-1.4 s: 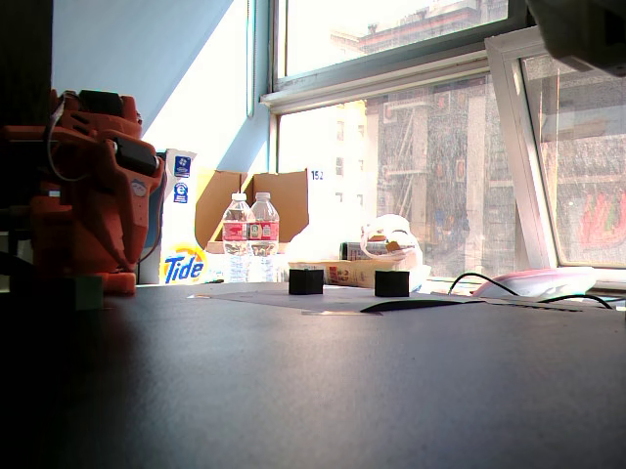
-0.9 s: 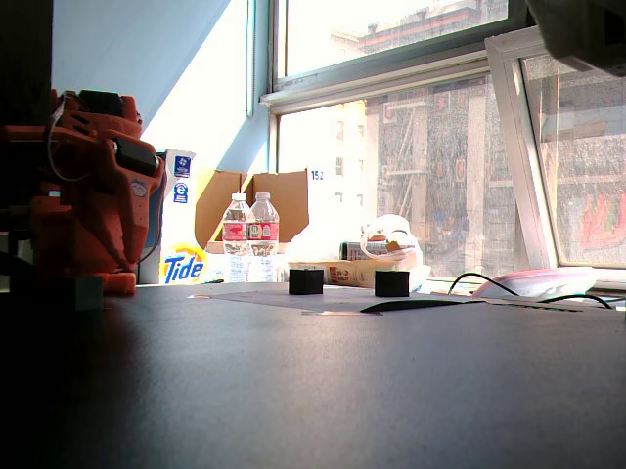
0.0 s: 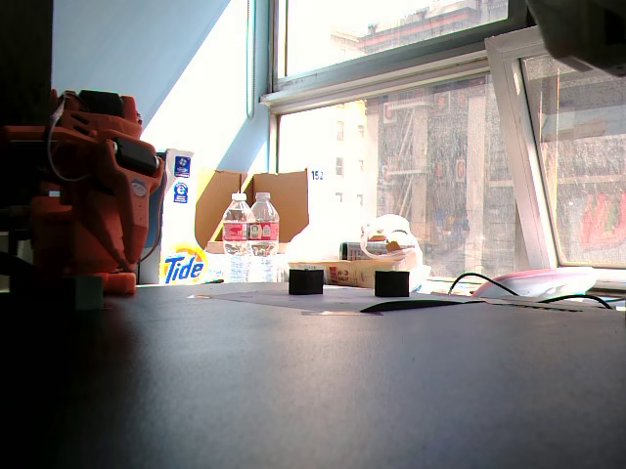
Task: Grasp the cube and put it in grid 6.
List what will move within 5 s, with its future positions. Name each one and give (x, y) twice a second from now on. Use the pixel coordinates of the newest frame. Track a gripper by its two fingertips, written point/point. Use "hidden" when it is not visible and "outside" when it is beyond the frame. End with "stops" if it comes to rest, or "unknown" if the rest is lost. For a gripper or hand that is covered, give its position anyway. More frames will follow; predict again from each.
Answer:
green cube: (82, 293) (82, 293) (82, 293) (82, 293) (82, 293) (72, 291) (80, 275) (131, 249) (222, 271) (287, 287) (310, 284)
orange robot gripper: (129, 271)/(133, 263) (132, 273)/(135, 265) (134, 276)/(138, 268) (104, 220)/(122, 206) (69, 264)/(101, 259) (60, 290)/(91, 290) (72, 282)/(101, 282) (121, 259)/(154, 257) (207, 279)/(243, 278) (269, 295)/(304, 295) (291, 287)/(344, 281)

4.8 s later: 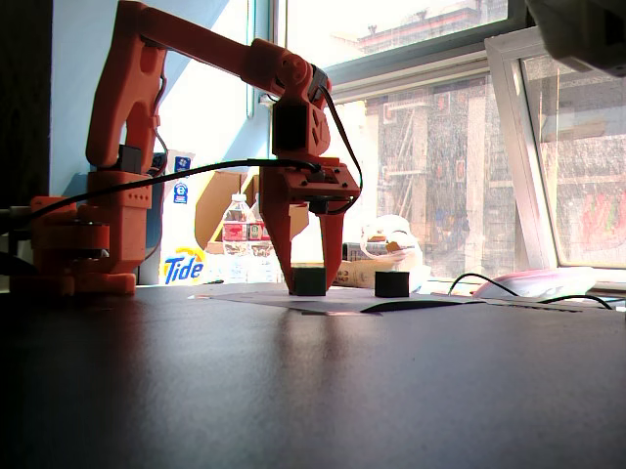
orange robot gripper: (291, 290)/(326, 290) (291, 281)/(371, 268) (255, 234)/(338, 198) (154, 244)/(172, 230) (138, 286)/(153, 272) (145, 268)/(160, 249) stops

